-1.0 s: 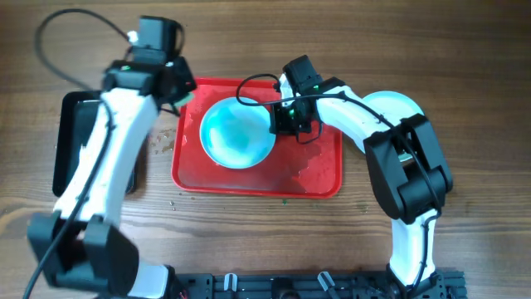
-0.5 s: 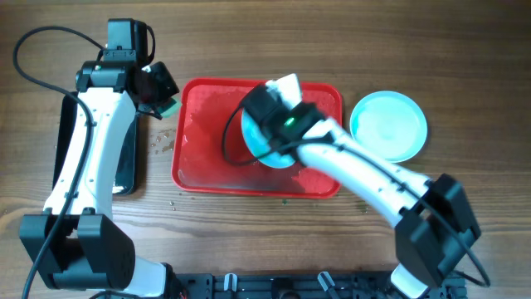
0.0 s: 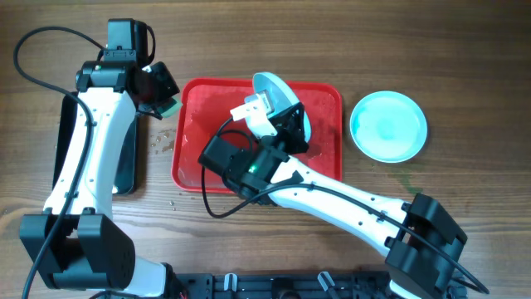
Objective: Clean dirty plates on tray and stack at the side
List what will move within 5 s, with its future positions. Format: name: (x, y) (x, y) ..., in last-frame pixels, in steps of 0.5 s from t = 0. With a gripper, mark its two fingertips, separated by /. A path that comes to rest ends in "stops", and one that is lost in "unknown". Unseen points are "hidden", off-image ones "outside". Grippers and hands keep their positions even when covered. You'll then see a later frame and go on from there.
light blue plate: (282, 109) (341, 103) (401, 97) (395, 110) (389, 123) stops
green sponge: (166, 105) (166, 105) (166, 105) (140, 118) (114, 130) (105, 150) stops
robot's left gripper: (163, 95)/(163, 95) (163, 97)/(163, 97) (162, 96)/(162, 96) (162, 97)/(162, 97) (111, 122)/(111, 122) (81, 164)/(105, 133) stops
robot's right gripper: (301, 104)/(301, 104) (315, 106)/(316, 106) (439, 117)/(440, 117) (400, 136)/(424, 153) (293, 106)/(325, 105) (270, 120)/(301, 114) (293, 106)/(336, 90) (344, 98)/(395, 91) (359, 155)/(402, 145) (360, 159)/(402, 149) (360, 159)/(402, 149)

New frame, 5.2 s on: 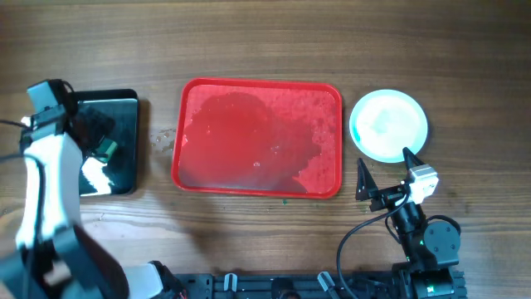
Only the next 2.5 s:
robot's left gripper: (78, 163)/(103, 130) (88, 152)/(128, 129) (122, 151)/(171, 151) (132, 157)/(178, 159) stops

